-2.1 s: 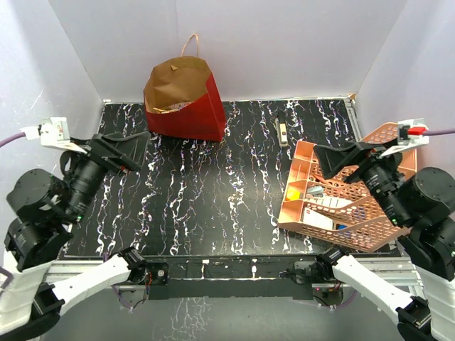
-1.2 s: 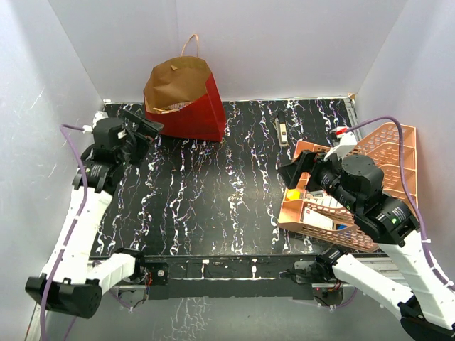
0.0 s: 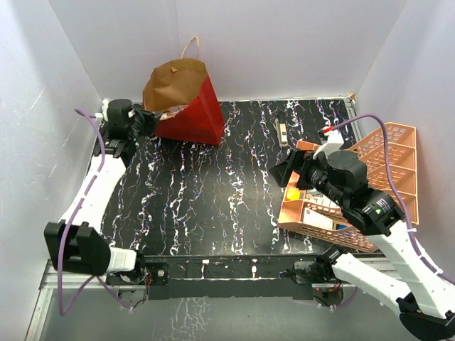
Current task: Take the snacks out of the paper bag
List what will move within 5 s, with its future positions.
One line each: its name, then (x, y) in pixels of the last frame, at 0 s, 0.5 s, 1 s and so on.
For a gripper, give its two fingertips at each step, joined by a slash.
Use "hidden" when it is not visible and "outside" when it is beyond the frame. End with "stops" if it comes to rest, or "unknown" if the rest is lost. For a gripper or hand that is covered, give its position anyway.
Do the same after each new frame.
red paper bag: (183, 104) (162, 142) (152, 161) (153, 162) (154, 163) (156, 166) (181, 163) (205, 159) (206, 159) (192, 160) (168, 163)
large red snack pouch: (175, 115) hidden (154, 174) (151, 178) (149, 181) (150, 180) (178, 168) (208, 158) (209, 158) (194, 158) (169, 160)
robot's left gripper: (158, 113)/(158, 113) (143, 136)/(143, 136) (145, 178)/(145, 178) (146, 194)/(146, 194) (146, 202)/(146, 202) (143, 204)/(143, 204) (144, 174)/(145, 174) (139, 164)/(158, 149) (150, 161)/(161, 142) (158, 139)/(158, 139) (121, 109)/(121, 109)
robot's right gripper: (270, 169)/(294, 169) (254, 167)/(277, 165) (202, 178)/(221, 168) (161, 134)/(184, 121) (140, 112)/(160, 101) (156, 105)/(158, 104) (215, 112)/(216, 111) (244, 130)/(246, 130) (244, 132)/(246, 131) (243, 133)/(245, 133) (208, 147)/(210, 147)

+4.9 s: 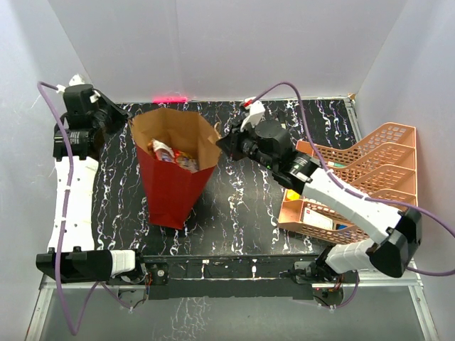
red paper bag: (173, 162) (151, 168) (159, 175) (159, 176) (161, 178) (162, 182) (164, 184) stops
large red snack pouch: (173, 159) (153, 165) (158, 172) (158, 172) (160, 173) (163, 176) (164, 178) (163, 176) (161, 178) (166, 182) (166, 183)
robot's left gripper: (127, 113)/(127, 113) (130, 116)/(130, 116) (157, 141)/(157, 141) (159, 157)/(159, 157) (158, 152)/(158, 152) (161, 149)/(161, 149) (161, 151)/(161, 151) (155, 155)/(155, 155) (147, 154)/(147, 154) (149, 156)/(149, 156) (154, 158)/(154, 158)
robot's right gripper: (217, 142)/(218, 142) (189, 180)/(191, 180) (205, 204)/(208, 203) (224, 191)/(247, 185) (193, 166)/(215, 161) (160, 178)/(179, 177) (153, 176)/(171, 177) (166, 176)/(168, 176) (166, 176)/(167, 176) (166, 172)/(171, 171) (148, 164)/(170, 157)

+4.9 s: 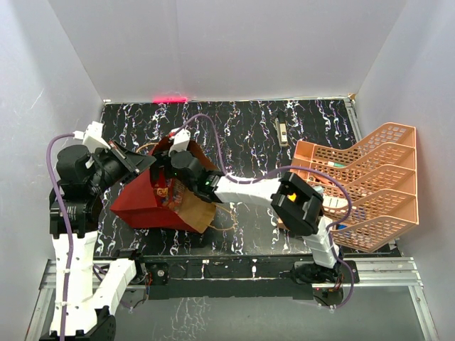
red paper bag: (165, 188) (165, 189) (165, 190) (160, 190) (157, 193) (162, 193) (162, 195) (164, 195) stops
large red snack pouch: (166, 183) (167, 184) (167, 182) (163, 171) (169, 161) (224, 128) (262, 151) (252, 167) stops
purple candy packet: hidden hidden hidden (151, 204) (149, 206) (148, 209) (149, 213) (149, 213) (150, 214) (152, 214) hidden
yellow snack packet: hidden hidden hidden (136, 194) (139, 193) (142, 191) (144, 192) (145, 194) (147, 198) hidden hidden
robot's left gripper: (154, 158)/(154, 158) (149, 159)/(149, 159) (141, 161)/(141, 161) (137, 160)/(137, 160) (136, 160)/(136, 160) (134, 155)/(134, 155) (138, 153)/(138, 153) (152, 169)/(152, 169) (162, 178)/(162, 178) (165, 175)/(165, 175) (171, 176)/(171, 176)
robot's right gripper: (149, 164)/(170, 157) (157, 158)/(159, 157) (162, 160)/(164, 159) (161, 137)/(163, 137) (164, 122)/(165, 121) (229, 80)/(231, 80) (269, 124)/(271, 124) (237, 141)/(256, 138) (221, 180)/(236, 171) (215, 212)/(228, 213) (200, 226)/(203, 226)

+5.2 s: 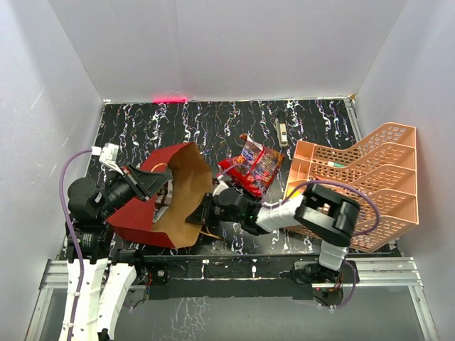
red paper bag: (162, 199) (151, 201) (149, 204) (155, 204) (156, 200) (156, 195) (153, 195) (154, 197) (155, 199) (155, 200) (152, 202)
brown chocolate bar: (166, 193) hidden hidden (162, 195) (163, 191) hidden hidden (194, 188) (230, 193) (257, 210) (260, 222)
robot's left gripper: (170, 174)/(170, 174) (164, 182)/(164, 182) (160, 192)/(160, 192) (161, 180)/(161, 180) (163, 177)/(163, 177) (165, 180)/(165, 180) (160, 185)/(160, 185) (154, 184)/(154, 184) (152, 185)/(152, 185) (151, 185)/(151, 185) (147, 188)/(147, 188)
robot's right gripper: (186, 220)/(187, 220) (176, 209)/(179, 210) (194, 203)/(207, 201) (176, 215)/(188, 213) (160, 200)/(171, 201) (155, 190)/(167, 192) (161, 191)/(165, 191) (184, 189)/(187, 188) (244, 189)/(248, 188) (261, 217)/(265, 217) (245, 213)/(267, 211)

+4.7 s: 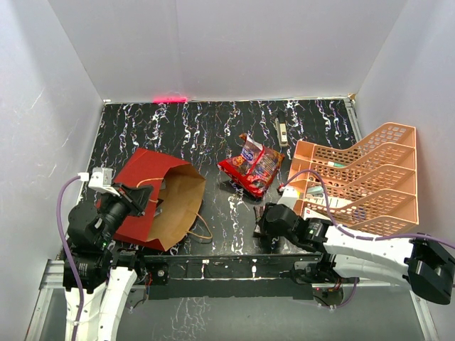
purple candy packet: hidden (152, 208) (152, 208) (152, 208) hidden hidden (163, 212) (180, 217) (209, 215) (240, 209) (248, 211)
silver snack packet: (156, 212) (151, 218) (150, 220) (150, 220) (150, 220) (150, 222) (151, 226) stops
robot's left gripper: (151, 185)/(151, 185) (145, 188)/(145, 188) (144, 188)/(144, 188) (144, 188)/(144, 188) (145, 189)/(145, 189) (145, 189)/(145, 189) (144, 188)/(144, 188) stops
robot's right gripper: (259, 222)/(269, 223) (223, 210)/(241, 203) (168, 233)/(175, 213) (161, 221)/(160, 206) (164, 215)/(162, 204) (154, 205)/(154, 200) (167, 210)/(167, 208) (191, 218)/(192, 216) (236, 218)/(237, 216) (254, 211)/(255, 210) (254, 224)/(261, 223)

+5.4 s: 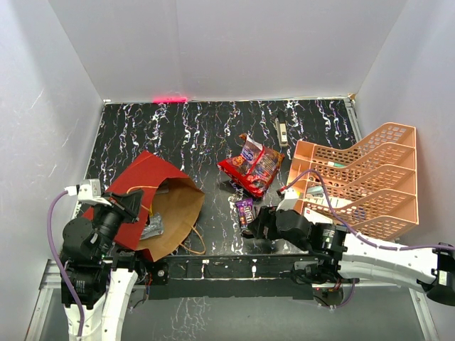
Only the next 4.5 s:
silver snack packet: (151, 227) (151, 227) (151, 227) (151, 227) (151, 225) (181, 230) (220, 211) (238, 199) stops
robot's right gripper: (248, 225)/(265, 223) (217, 236)/(228, 222) (172, 246)/(171, 224) (160, 241)/(156, 221) (158, 223)/(158, 221) (178, 227)/(178, 226) (224, 219)/(225, 218) (256, 208)/(257, 207) (250, 213)/(255, 211) (239, 217)/(255, 209)

